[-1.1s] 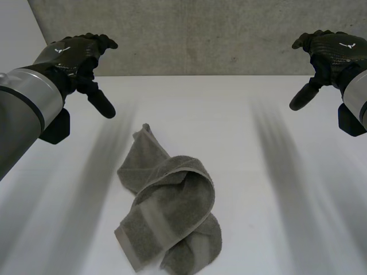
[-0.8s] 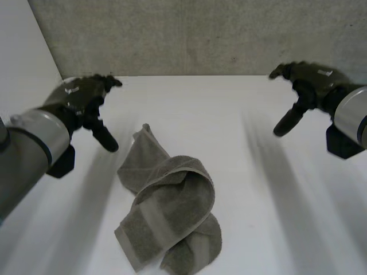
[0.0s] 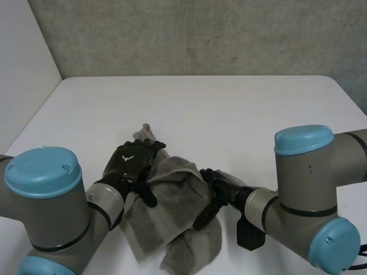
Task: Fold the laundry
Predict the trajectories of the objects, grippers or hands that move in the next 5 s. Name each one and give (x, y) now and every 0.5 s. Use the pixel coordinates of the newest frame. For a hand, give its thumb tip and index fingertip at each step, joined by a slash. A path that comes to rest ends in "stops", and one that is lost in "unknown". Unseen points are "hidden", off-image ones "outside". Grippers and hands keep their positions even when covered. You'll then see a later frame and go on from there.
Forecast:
gray towel: (170, 202) (170, 199) (171, 202) (188, 160) (188, 75) (194, 149) (197, 150) (198, 151) (198, 151) (197, 143) (191, 121)
left robot hand: (153, 204)/(164, 146) (154, 182)/(165, 123) (157, 191)/(167, 146) (154, 127)/(161, 109) (139, 55)/(147, 37) (149, 172)/(161, 150) (125, 169)/(133, 119) (118, 176)/(127, 134) (120, 166)/(124, 146) (115, 150)/(120, 139) (88, 104)/(94, 90)
right robot hand: (197, 226)/(202, 172) (195, 206)/(197, 157) (196, 202)/(198, 166) (224, 81)/(216, 68) (237, 51)/(226, 31) (240, 166)/(220, 132) (271, 190)/(254, 145) (260, 201)/(250, 156) (251, 195)/(245, 168) (257, 169)/(249, 155) (291, 106)/(281, 91)

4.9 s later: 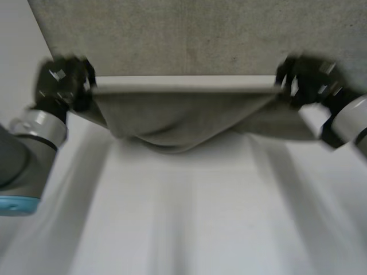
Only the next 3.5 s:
gray towel: (192, 115) (188, 119) (194, 55) (190, 129) (192, 132) (189, 134) (182, 133) (181, 134)
left robot hand: (88, 101)/(93, 87) (91, 113)/(99, 100) outside (105, 137)/(110, 122) (73, 122)/(77, 109) (63, 121)/(68, 109) (58, 106)/(63, 94) (58, 104)/(63, 93)
right robot hand: (288, 99)/(278, 84) (300, 125)/(288, 112) outside (252, 146)/(240, 127) (268, 174)/(260, 146) (252, 179)/(245, 152) (252, 181)/(243, 153) (266, 185)/(251, 154)

